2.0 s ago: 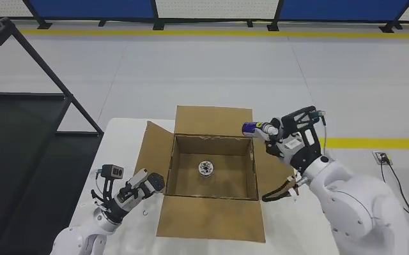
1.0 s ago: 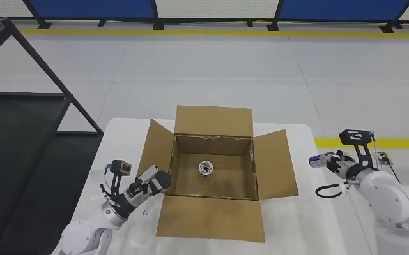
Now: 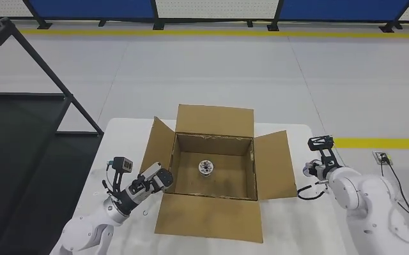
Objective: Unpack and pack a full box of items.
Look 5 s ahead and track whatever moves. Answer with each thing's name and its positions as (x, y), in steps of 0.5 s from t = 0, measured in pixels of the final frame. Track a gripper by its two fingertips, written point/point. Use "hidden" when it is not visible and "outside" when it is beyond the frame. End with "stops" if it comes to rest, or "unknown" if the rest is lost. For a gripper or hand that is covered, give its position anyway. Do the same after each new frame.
spray can: (312, 168) (295, 163) (282, 163) (270, 164) (259, 163) (270, 160) (286, 156) (296, 157) (297, 161) stops
robot's left gripper: (170, 174)/(157, 164) (169, 175)/(156, 165) (167, 176)/(152, 167) (165, 178)/(149, 170) (163, 179)/(147, 171) (162, 179)/(145, 171) (160, 179)/(143, 172) (163, 178)/(147, 169) stops
robot's right gripper: (309, 164)/(320, 162) (291, 159)/(302, 157) (276, 158)/(286, 155) (263, 159)/(273, 156) (254, 159)/(263, 155) (249, 157)/(258, 153) (281, 148)/(292, 146) (294, 152)/(305, 152) (293, 157)/(304, 156) (284, 158)/(314, 155) (281, 139)/(321, 140)

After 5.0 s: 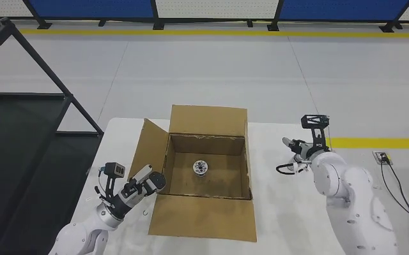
robot's left gripper: (163, 176)/(148, 166) (161, 177)/(145, 167) (160, 177)/(143, 167) (161, 177)/(144, 167) (160, 178)/(143, 168) (160, 177)/(143, 168) (159, 177)/(142, 167) (154, 177)/(134, 169) (155, 176)/(135, 168) (152, 178)/(132, 170) (152, 178)/(131, 170)
robot's right gripper: (281, 139)/(321, 140) (231, 163)/(274, 140) (204, 181)/(241, 149) (203, 195)/(237, 159) (231, 177)/(270, 152) (240, 168)/(273, 153) (212, 177)/(243, 152) (197, 176)/(227, 153) (196, 173)/(227, 153) (188, 176)/(216, 156) (190, 171)/(207, 160)

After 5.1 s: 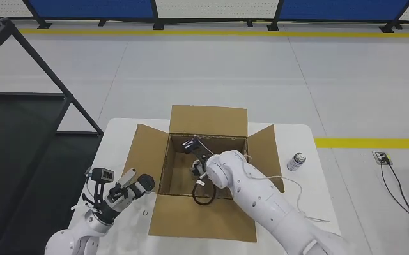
round metal hub: (199, 167) (196, 163) (199, 165) (253, 146) (304, 137) (314, 160) (309, 176) (305, 184) (301, 187) (299, 189) (299, 189)
robot's left gripper: (152, 178)/(131, 170) (155, 177)/(135, 168) (157, 176)/(139, 167) (160, 175)/(142, 166) (170, 174)/(156, 164) (167, 173)/(154, 162) (165, 173)/(153, 161) (168, 171)/(156, 159) (163, 175)/(150, 162) stops
robot's right gripper: (191, 169)/(203, 161) (188, 166)/(200, 156) (191, 169)/(204, 158) (210, 143)/(226, 136) (302, 133)/(319, 134) (309, 156)/(325, 158) (303, 174)/(319, 173) (297, 184)/(312, 182) (294, 185)/(308, 183) (292, 187)/(307, 185) (287, 188)/(312, 186)

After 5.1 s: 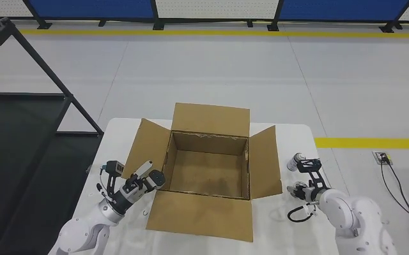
round metal hub: (299, 189) (299, 189) (299, 189) (299, 189) (299, 189) (299, 189) (299, 189) (299, 189) (299, 189) (299, 188) (299, 170)
open cardboard box: (207, 166) (207, 166) (205, 166) (199, 166) stops
robot's left gripper: (162, 175)/(148, 162) (162, 175)/(149, 162) (159, 177)/(144, 166) (158, 178)/(142, 167) (156, 178)/(140, 167) (168, 177)/(154, 166) (162, 175)/(146, 164) (160, 174)/(144, 163) (160, 176)/(144, 165) (160, 176)/(143, 165) (159, 176)/(141, 166)
robot's right gripper: (286, 188)/(313, 186) (288, 168)/(322, 169) (260, 165)/(289, 160) (245, 168)/(269, 162) (258, 156)/(285, 152) (262, 160)/(291, 156) (287, 167)/(318, 155) (301, 192)/(333, 177) (292, 199)/(320, 182) (292, 195)/(306, 185) (294, 176)/(306, 169)

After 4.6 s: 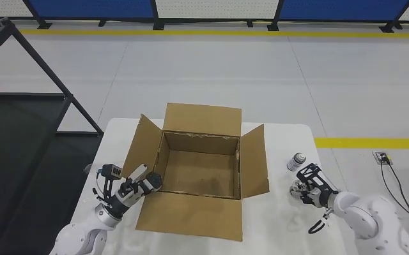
round metal hub: (298, 188) (299, 166) (300, 156) (276, 152) (228, 154) (205, 157) (199, 158) (193, 162) (196, 164) stops
robot's left gripper: (159, 176)/(143, 165) (159, 177)/(141, 166) (159, 178)/(141, 168) (156, 175)/(138, 165) (148, 178)/(127, 170) (148, 178)/(126, 169) (152, 177)/(130, 169) (145, 181)/(122, 173) (143, 177)/(120, 169) (148, 177)/(127, 168) (146, 177)/(123, 169)
robot's right gripper: (293, 192)/(304, 185) (293, 171)/(306, 163) (293, 161)/(307, 153) (274, 156)/(287, 145) (214, 168)/(226, 154) (198, 161)/(210, 149) (194, 166)/(206, 155) (187, 166)/(197, 157) (187, 167)/(200, 156) (182, 170)/(208, 149) (172, 169)/(198, 144)

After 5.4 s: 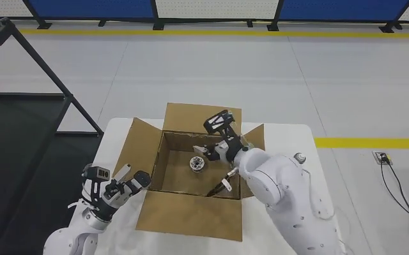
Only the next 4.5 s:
spray can: (296, 162) (296, 162) (296, 162) (296, 162) (297, 155) (290, 137) (262, 123) (227, 136) (216, 152) (213, 159)
robot's left gripper: (148, 175)/(126, 166) (155, 175)/(137, 166) (159, 175)/(142, 164) (163, 170)/(148, 157) (162, 169)/(147, 156) (160, 171)/(143, 160) (156, 174)/(137, 163) (153, 174)/(132, 165) stops
robot's right gripper: (192, 150)/(227, 128) (283, 119)/(323, 123) (286, 148)/(324, 151) (283, 159)/(318, 160) (294, 154)/(302, 155) (295, 134)/(303, 134) (274, 115)/(283, 114) (222, 136)/(230, 131) (210, 159)/(216, 154) (210, 160)/(216, 155)

